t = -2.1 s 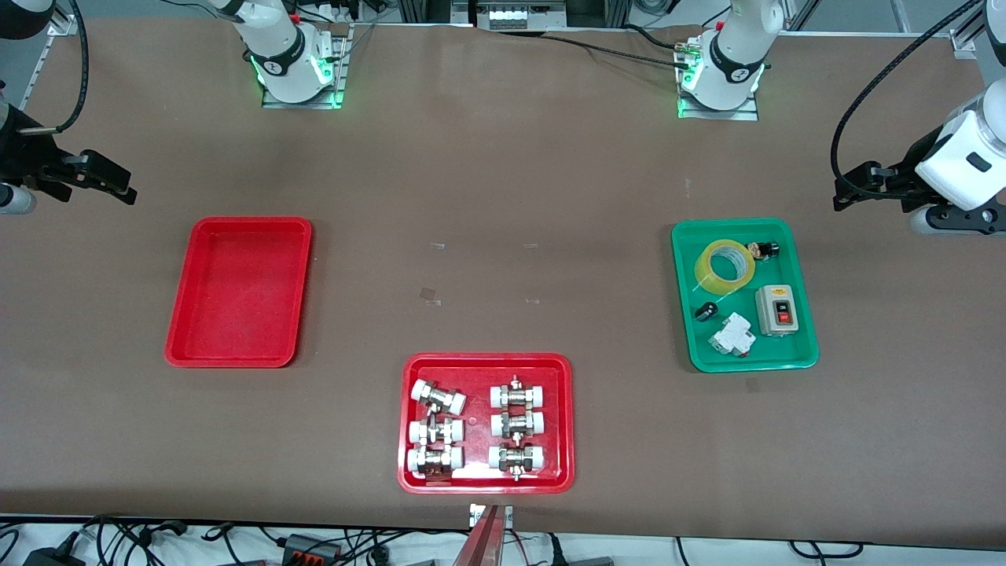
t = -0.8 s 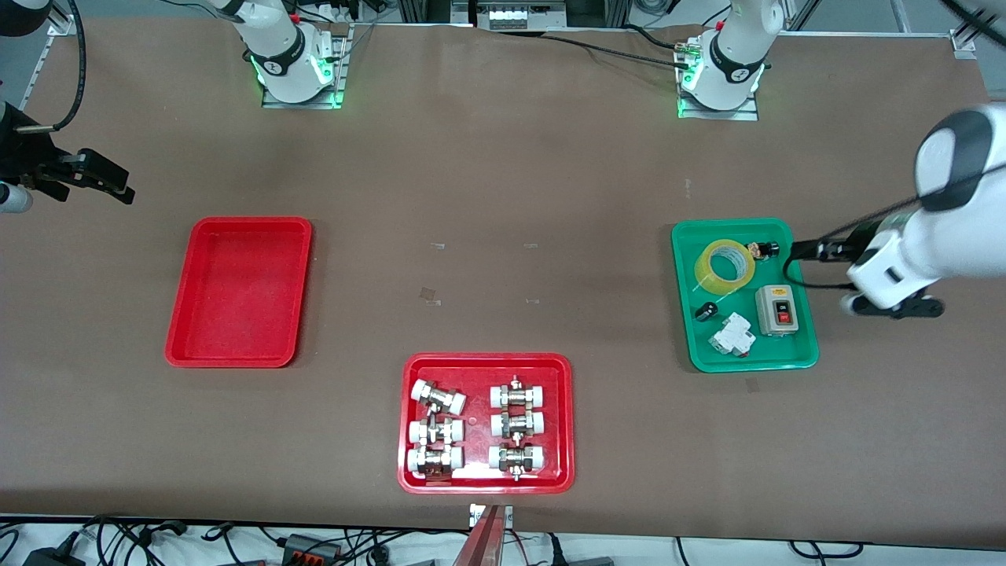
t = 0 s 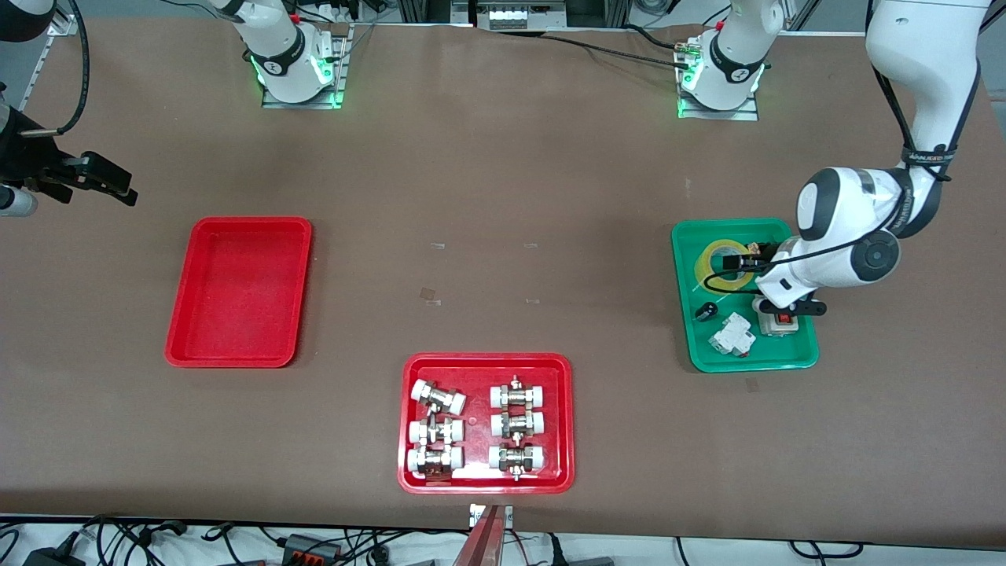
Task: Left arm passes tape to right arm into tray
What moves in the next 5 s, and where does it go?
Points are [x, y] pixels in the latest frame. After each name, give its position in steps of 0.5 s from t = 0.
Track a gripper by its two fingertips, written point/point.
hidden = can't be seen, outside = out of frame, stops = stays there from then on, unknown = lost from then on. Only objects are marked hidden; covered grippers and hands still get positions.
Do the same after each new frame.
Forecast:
yellow tape roll: [725, 266] [725, 266] [725, 266] [724, 266] [723, 265] [729, 260] [742, 251] [709, 223] [584, 248] [506, 267] [440, 281]
robot's left gripper: [726, 265]/[765, 266] [726, 263]/[757, 263] [727, 262]/[756, 262] [731, 262]/[750, 262] [741, 265]/[750, 265] [748, 260]/[757, 261] [766, 253]/[776, 255] [736, 223]/[746, 226] [605, 251]/[615, 253] [517, 276]/[526, 278] [457, 276]/[466, 277]
robot's right gripper: [71, 198]/[131, 200] [70, 197]/[130, 200] [70, 197]/[130, 200] [70, 197]/[130, 200] [71, 196]/[131, 199] [71, 196]/[131, 199] [71, 196]/[131, 199] [71, 196]/[131, 199] [71, 196]/[131, 199] [101, 209]/[157, 211] [229, 234]/[281, 224]

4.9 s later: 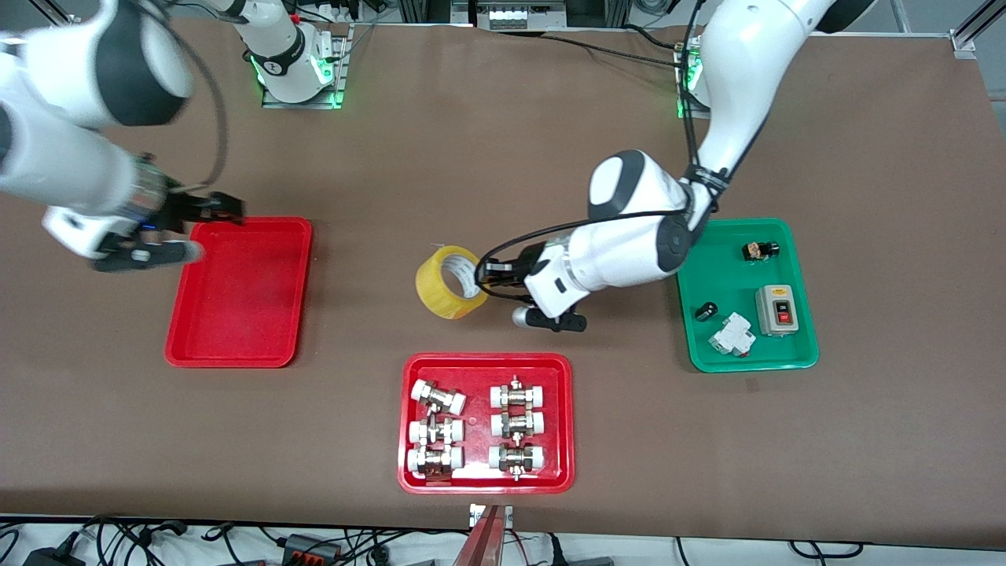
yellow tape roll: [451, 281] [414, 281] [410, 281] [411, 281] [412, 282] [412, 284] [412, 285] [411, 285] [402, 290] [374, 298] [305, 296]
robot's left gripper: [473, 279]/[482, 281] [435, 275]/[444, 274] [430, 272]/[439, 271] [430, 272]/[439, 271] [431, 273]/[439, 272] [430, 274]/[439, 273] [430, 275]/[439, 274] [427, 278]/[441, 276] [465, 300]/[505, 297] [614, 278]/[659, 294] [762, 244]/[821, 258]
robot's right gripper: [187, 228]/[241, 221] [299, 251]/[342, 237] [347, 280]/[381, 259] [361, 295]/[392, 272] [369, 299]/[398, 276] [377, 298]/[405, 276] [390, 293]/[405, 279] [389, 293]/[404, 280] [387, 294]/[403, 281] [348, 311]/[363, 300] [256, 306]/[264, 303]

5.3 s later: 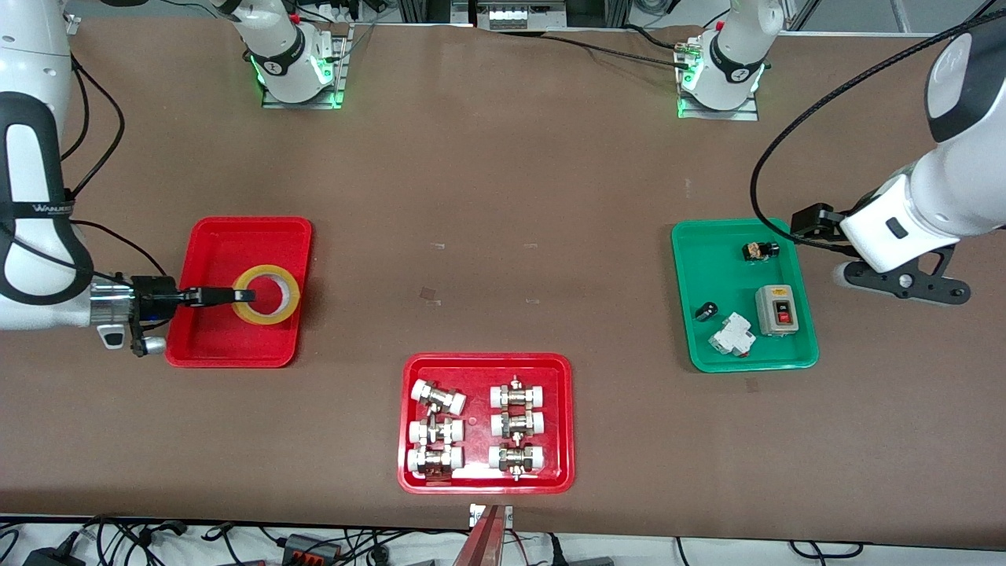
yellow tape roll: [266, 294] [236, 294] [235, 289] [234, 285] [237, 286] [240, 286] [241, 288] [241, 291] stops
robot's left gripper: [798, 238]/[862, 251] [825, 252]/[884, 258] [839, 239]/[900, 244] [852, 246]/[911, 249] [843, 242]/[903, 249] [796, 223]/[858, 238] [810, 221]/[871, 234] stops
robot's right gripper: [246, 296]/[254, 295] [217, 294]/[223, 294] [230, 291]/[236, 291] [216, 286]/[231, 282] [216, 290]/[238, 282] [222, 287]/[244, 279] [219, 296]/[246, 283] [215, 300]/[245, 284] [201, 304]/[234, 286] [161, 308]/[202, 291] [106, 265]/[158, 262]

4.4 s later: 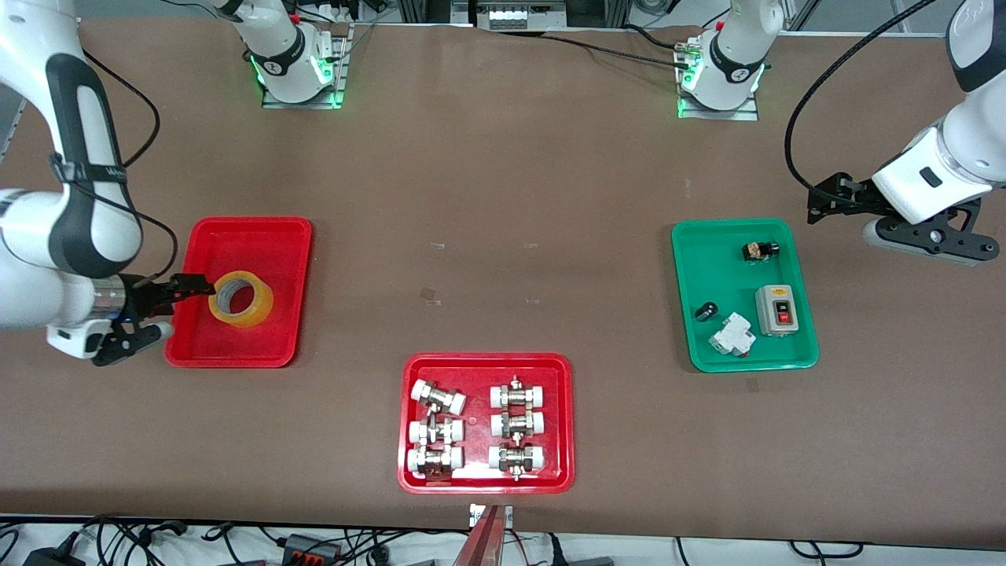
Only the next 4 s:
robot's right gripper: [170, 308]/[209, 290] [116, 273]/[167, 269] [57, 256]/[116, 256] [32, 278]/[99, 281] [8, 260]/[79, 265] [33, 238]/[100, 242] [55, 221]/[118, 224] [56, 215]/[118, 219] [50, 213]/[113, 217]

